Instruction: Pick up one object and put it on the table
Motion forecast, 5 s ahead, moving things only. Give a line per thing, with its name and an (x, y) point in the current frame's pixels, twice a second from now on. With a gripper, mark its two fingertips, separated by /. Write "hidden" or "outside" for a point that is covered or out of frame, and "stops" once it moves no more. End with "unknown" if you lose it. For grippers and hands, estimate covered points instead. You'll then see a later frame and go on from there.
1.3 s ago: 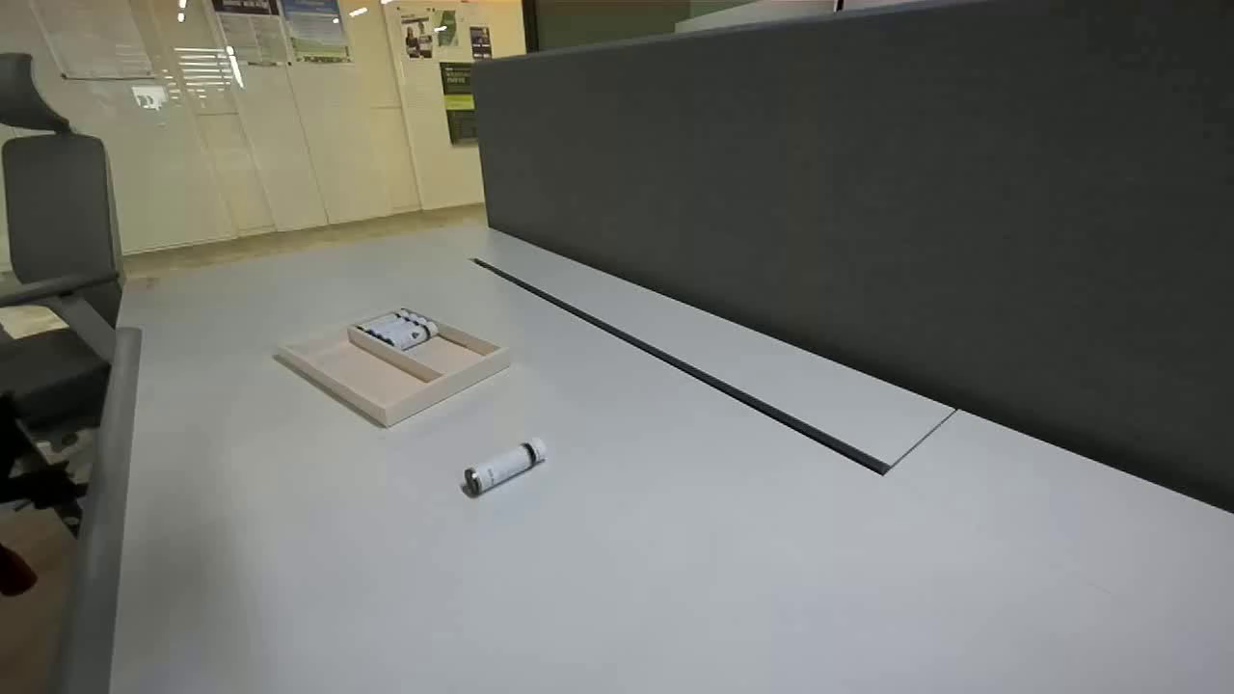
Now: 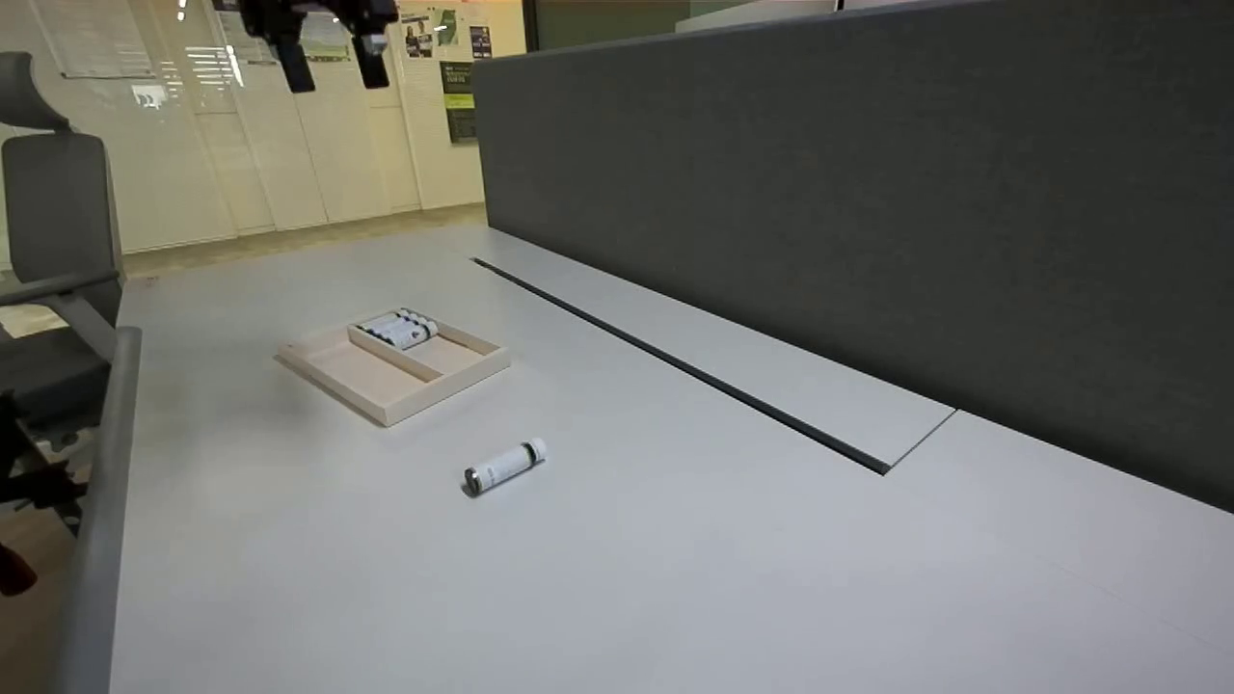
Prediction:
black two-finger gripper: (303, 91)/(376, 87) (304, 186)/(371, 190) (329, 248)/(389, 260) (341, 258)/(398, 271) (388, 314)/(442, 334) (400, 325)/(451, 346) stops

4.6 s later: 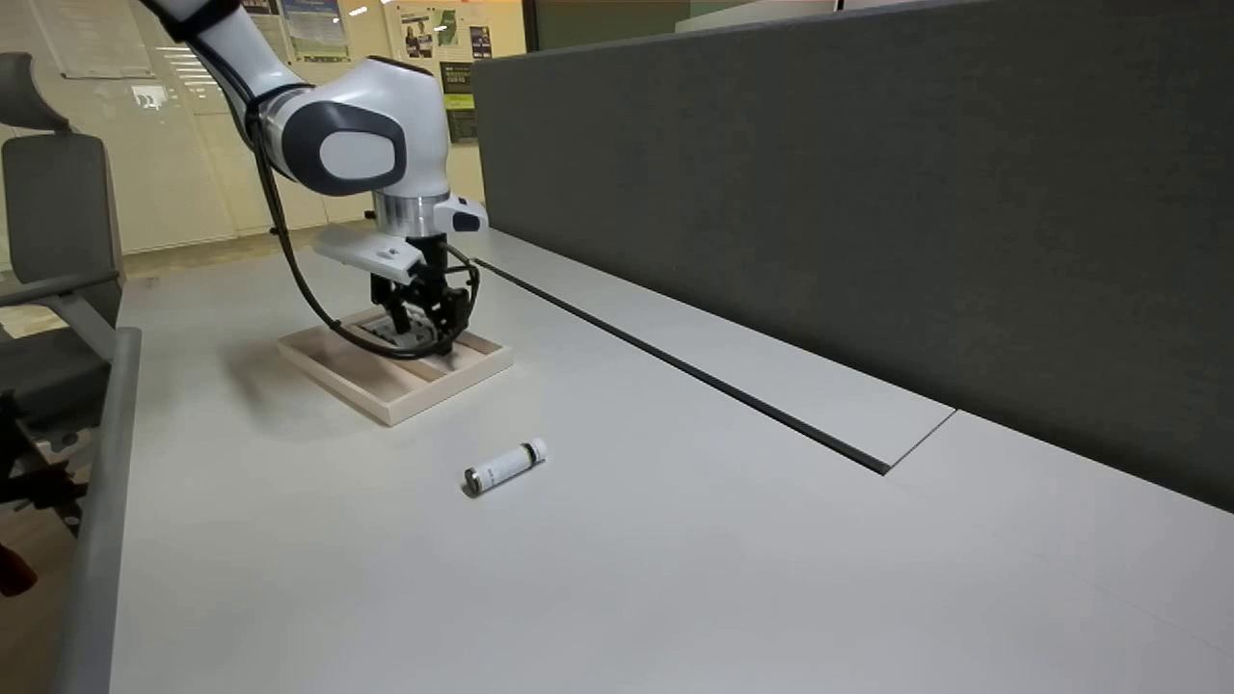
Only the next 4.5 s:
white glue stick: (418, 337) (415, 337) (418, 341) (424, 339) (434, 322) (443, 350) (452, 386) (462, 422) (465, 455) (474, 469)
white glue stick: (505, 467) (505, 467) (505, 467) (505, 467) (505, 467) (505, 467) (505, 467) (505, 467) (507, 467) (527, 481)
black two-finger gripper: (403, 334)/(443, 353) (398, 334)/(449, 355) (401, 339)/(449, 360) (414, 341)/(439, 353) (425, 323)/(448, 334) (436, 352)/(458, 365) (448, 388)/(469, 404) (460, 426)/(479, 443) (463, 459)/(484, 476) (472, 448)/(498, 467)

